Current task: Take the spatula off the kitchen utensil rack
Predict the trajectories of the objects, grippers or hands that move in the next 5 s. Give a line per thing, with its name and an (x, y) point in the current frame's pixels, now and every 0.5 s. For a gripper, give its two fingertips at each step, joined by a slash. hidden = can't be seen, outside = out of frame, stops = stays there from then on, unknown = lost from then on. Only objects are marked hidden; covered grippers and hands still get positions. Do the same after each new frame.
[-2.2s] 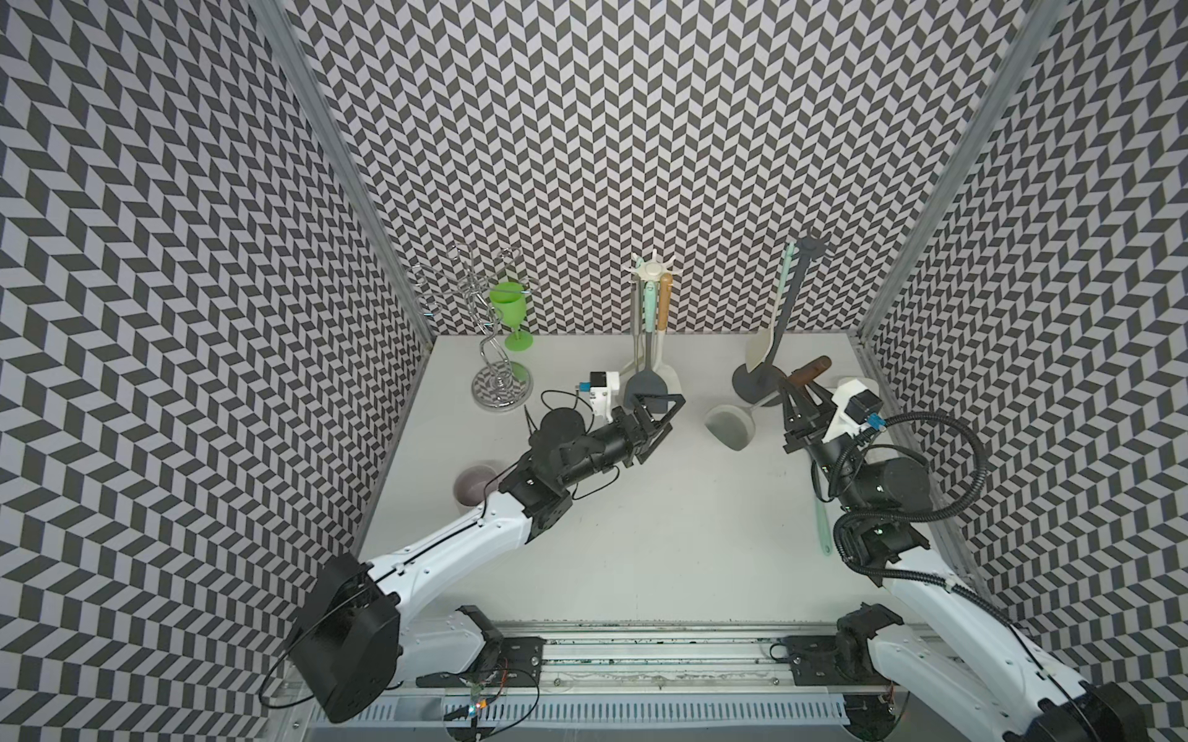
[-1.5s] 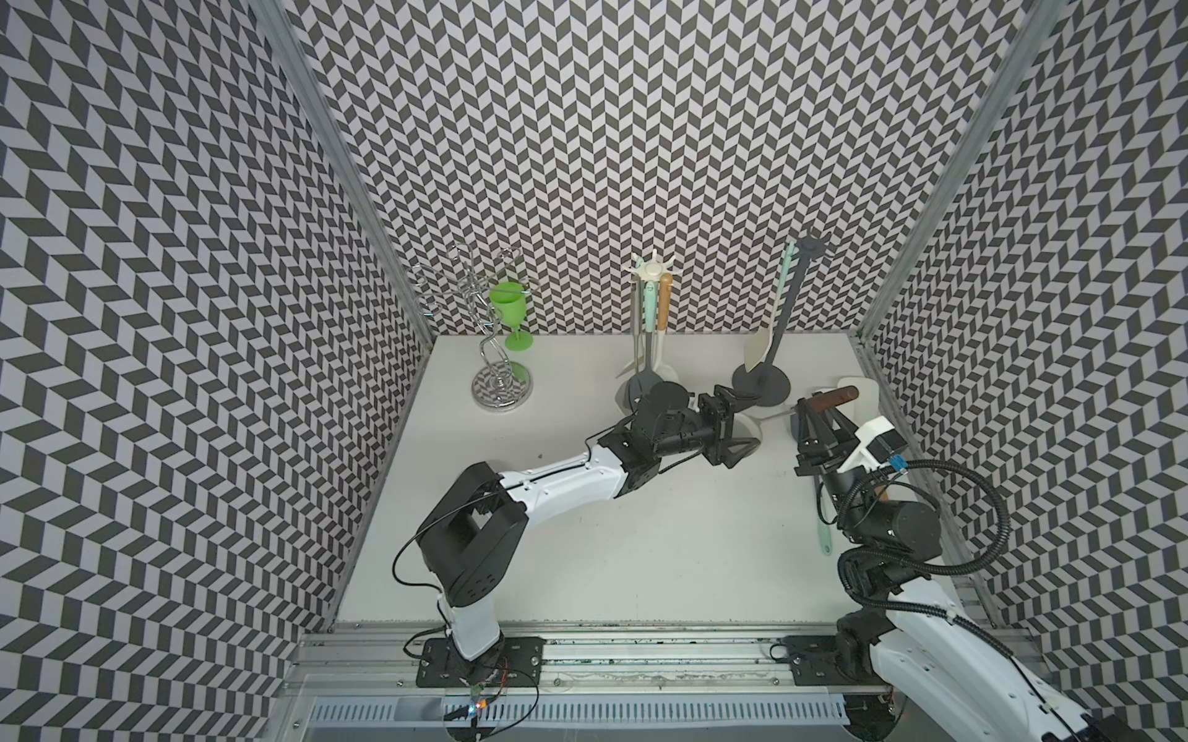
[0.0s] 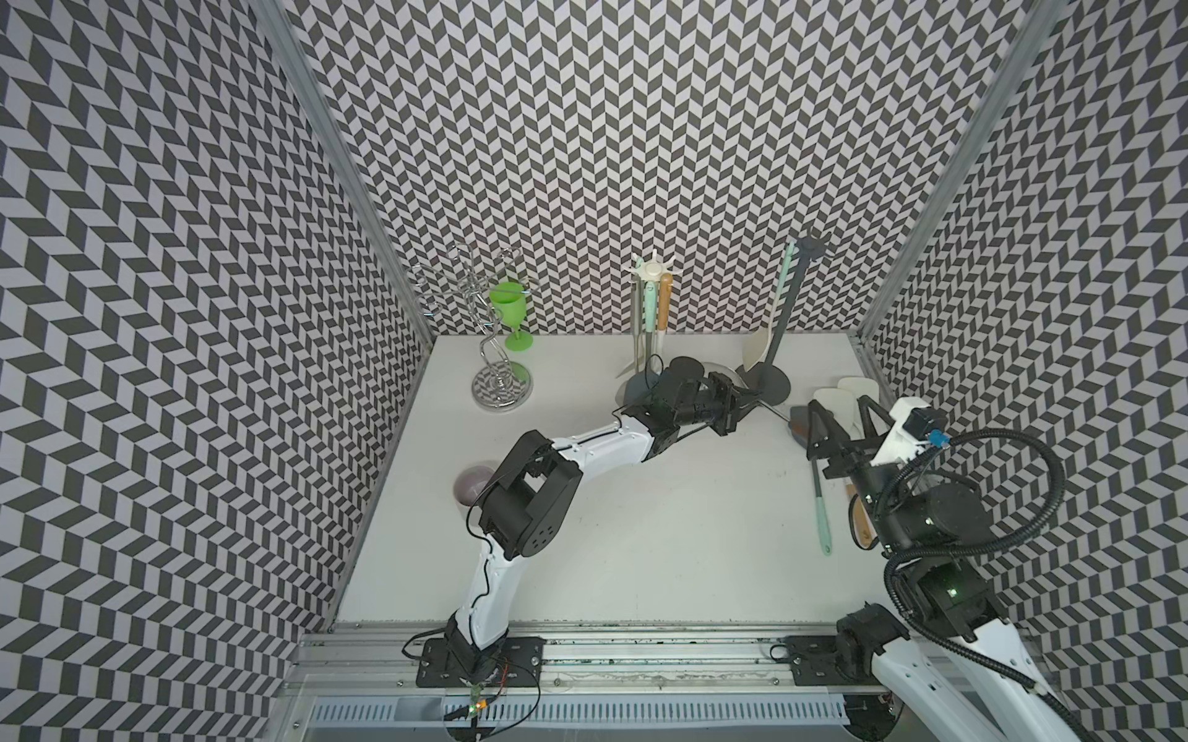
metal spatula with dark wooden handle: (781, 419) (769, 445) (762, 474) (772, 486) (781, 492) stops
robot's left gripper: (765, 399)/(765, 395) (754, 410)/(756, 407) (756, 442)/(759, 441) (772, 463)/(776, 462) (784, 475)/(787, 474) (786, 478)/(793, 475) (781, 480)/(796, 475) (736, 474)/(764, 465) (656, 457)/(688, 454) (593, 473)/(628, 478) (591, 465)/(630, 472)
robot's right gripper: (812, 401)/(857, 398) (791, 389)/(842, 401) (778, 406)/(824, 418) (782, 409)/(826, 423) (785, 408)/(829, 423) (785, 410)/(829, 425) (784, 411)/(828, 425) (790, 407)/(834, 422) (785, 412)/(824, 419) (781, 438)/(812, 441) (773, 426)/(798, 429)

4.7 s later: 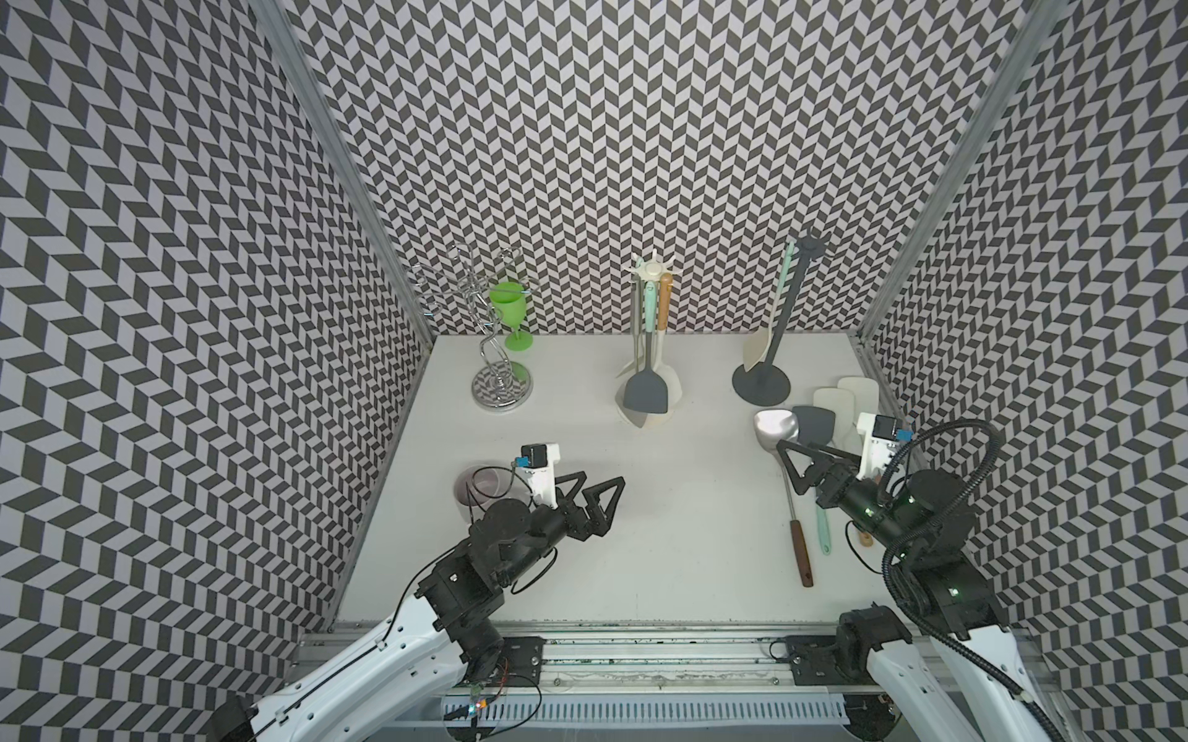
cream spatula with mint handle: (770, 310) (770, 310) (770, 310) (770, 310) (770, 310) (769, 310) (765, 310) (760, 309) (753, 308) (738, 341) (724, 391)
robot's left gripper: (586, 474)/(623, 480) (587, 455)/(627, 461) (574, 440)/(611, 443) (572, 443)/(609, 448) (573, 443)/(609, 449) (572, 442)/(609, 448) (572, 442)/(608, 449) (572, 441)/(608, 448) (571, 443)/(608, 450) (569, 440)/(606, 449) (585, 443)/(625, 464)
robot's right gripper: (780, 442)/(808, 444) (765, 399)/(790, 405) (758, 310)/(784, 314) (761, 288)/(789, 292) (757, 297)/(782, 302) (758, 292)/(780, 297) (754, 304)/(770, 306) (759, 304)/(761, 304) (751, 301)/(753, 301) (737, 337)/(739, 336) (712, 385)/(714, 384)

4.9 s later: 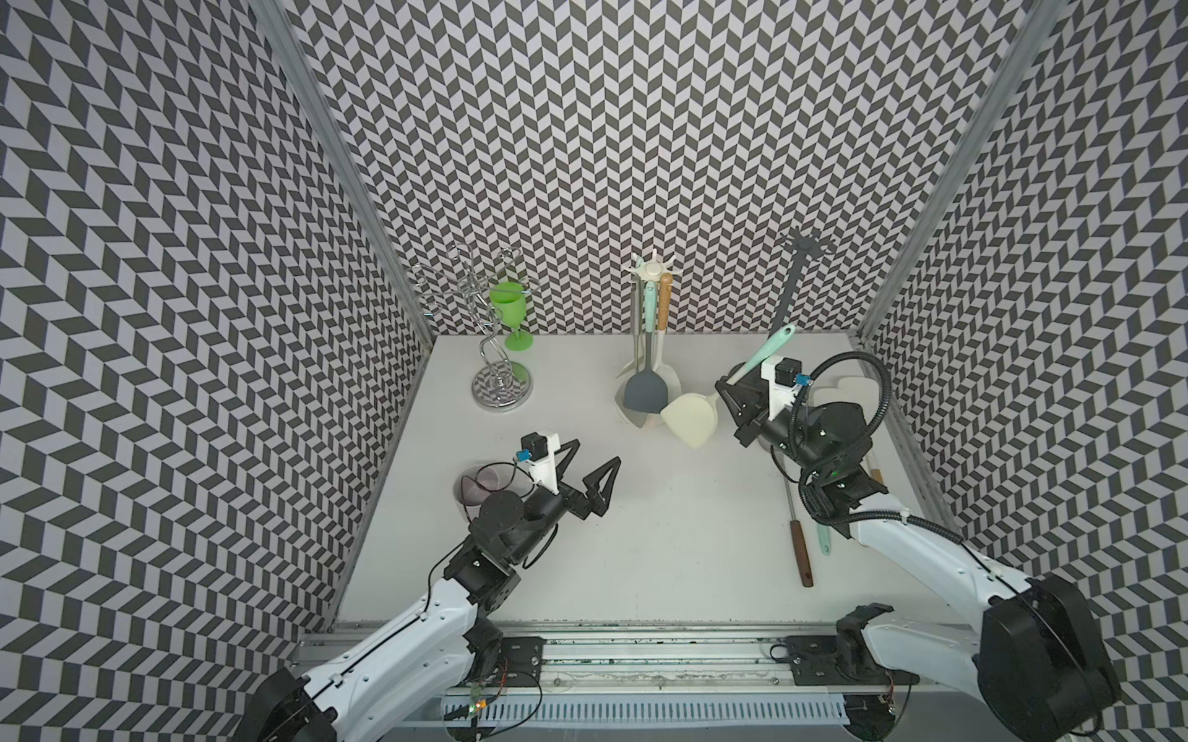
cream spatula with mint handle: (726, 390) (712, 403) (699, 416) (685, 429) (686, 430) (686, 436) (683, 449) (712, 436) (741, 423) (765, 432) (770, 432)
robot's left gripper: (580, 443)/(620, 461) (613, 430)/(657, 459) (647, 422)/(678, 451) (679, 439)/(683, 444) (671, 436)/(675, 440) (681, 451)/(684, 456) (685, 458)/(687, 463) (659, 403)/(692, 435) (705, 453)/(716, 435) (762, 454)/(757, 420) (769, 437)/(763, 407)
robot's right gripper: (718, 381)/(720, 380) (674, 419)/(675, 417) (671, 429)/(672, 428) (670, 430)/(672, 429) (676, 414)/(692, 399) (711, 378)/(722, 365) (705, 395)/(706, 393) (731, 396)/(734, 394) (782, 407)/(786, 405) (803, 426)/(807, 424) (805, 433)/(809, 431)

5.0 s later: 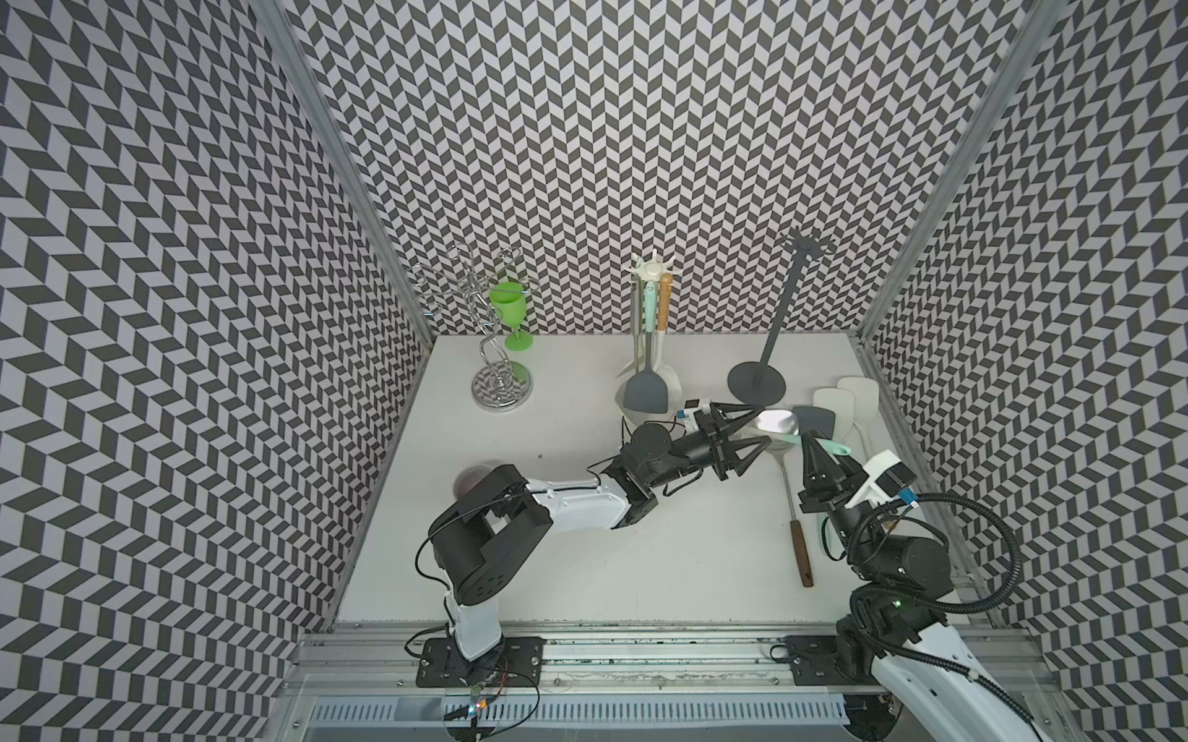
cream spatula with mint handle: (770, 432) (772, 431) (769, 427) (752, 434) (724, 439) (727, 452) (746, 485) stops
robot's left gripper: (769, 437)/(763, 407) (758, 440)/(756, 413) (754, 431)/(754, 421) (748, 420)/(747, 415) (717, 433)/(718, 428) (722, 435)/(725, 432) (746, 460)/(751, 460) (752, 469)/(757, 468) (747, 479)/(752, 478) stops
robot's right gripper: (805, 433)/(809, 431) (805, 434)/(810, 432) (805, 435)/(809, 433) (793, 439)/(798, 436) (801, 412)/(841, 413) (785, 395)/(837, 411) (784, 394)/(832, 411) stops

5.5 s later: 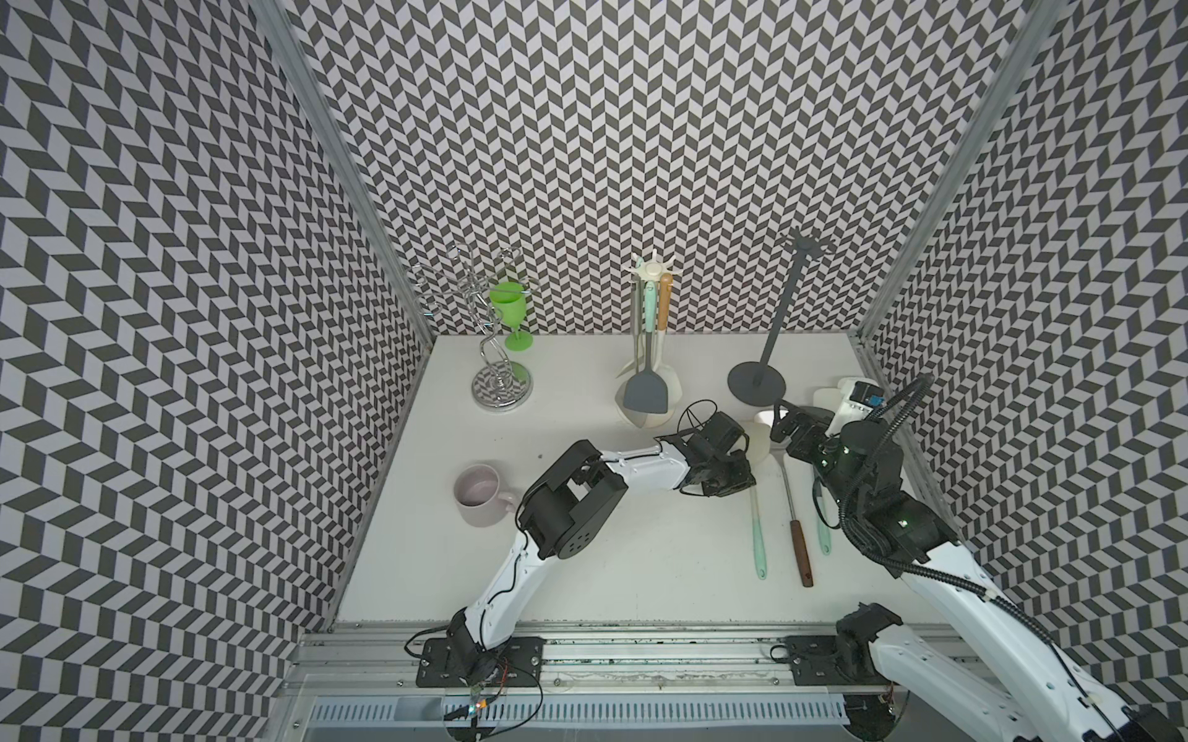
robot's left gripper: (745, 487)/(756, 483) (710, 489)/(729, 484) (640, 459)/(675, 459) (582, 471)/(623, 478) (567, 464)/(609, 468) (561, 440)/(602, 439) (550, 443)/(591, 441) stops
robot's right gripper: (781, 401)/(825, 418) (780, 407)/(825, 422) (782, 426)/(821, 445) (755, 448)/(784, 459) (742, 445)/(773, 447) (713, 425)/(737, 421) (675, 377)/(689, 373) (652, 351)/(665, 345) (646, 350)/(657, 345) (652, 326)/(661, 322) (651, 330)/(656, 327)

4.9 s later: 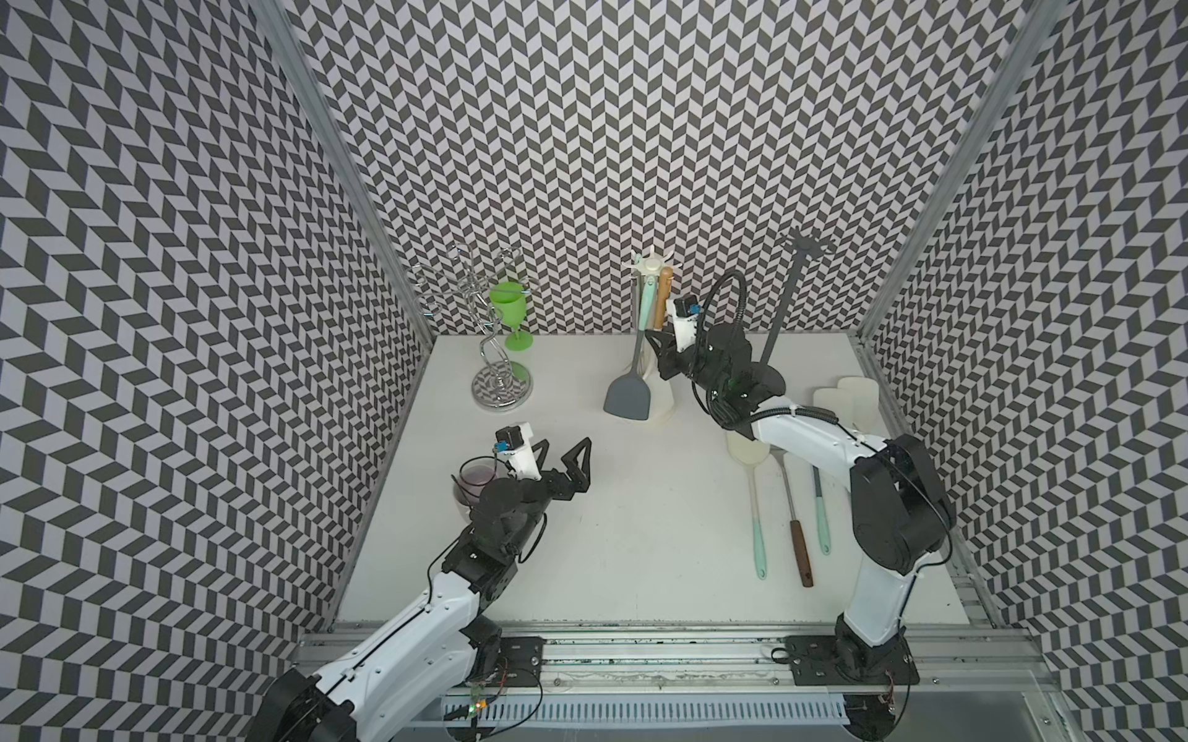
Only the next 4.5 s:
white spatula with light wooden handle: (657, 347) (675, 354) (693, 368) (714, 392) (734, 416) (746, 430) (738, 437) (735, 436) (730, 430) (718, 438)
robot's left gripper: (548, 442)/(589, 441) (546, 442)/(586, 442) (546, 443)/(586, 443) (561, 450)/(600, 453) (577, 453)/(615, 459) (599, 456)/(635, 468) (606, 451)/(645, 467) (618, 431)/(659, 445) (623, 402)/(665, 413) (648, 387)/(686, 402)
robot's right gripper: (650, 329)/(655, 327) (665, 333)/(671, 331) (691, 344)/(697, 342) (718, 361)/(724, 359) (730, 391)/(736, 390) (742, 405)/(748, 403) (729, 413)/(735, 411) (729, 408)/(735, 407) (724, 408)/(730, 407) (711, 414)/(716, 412)

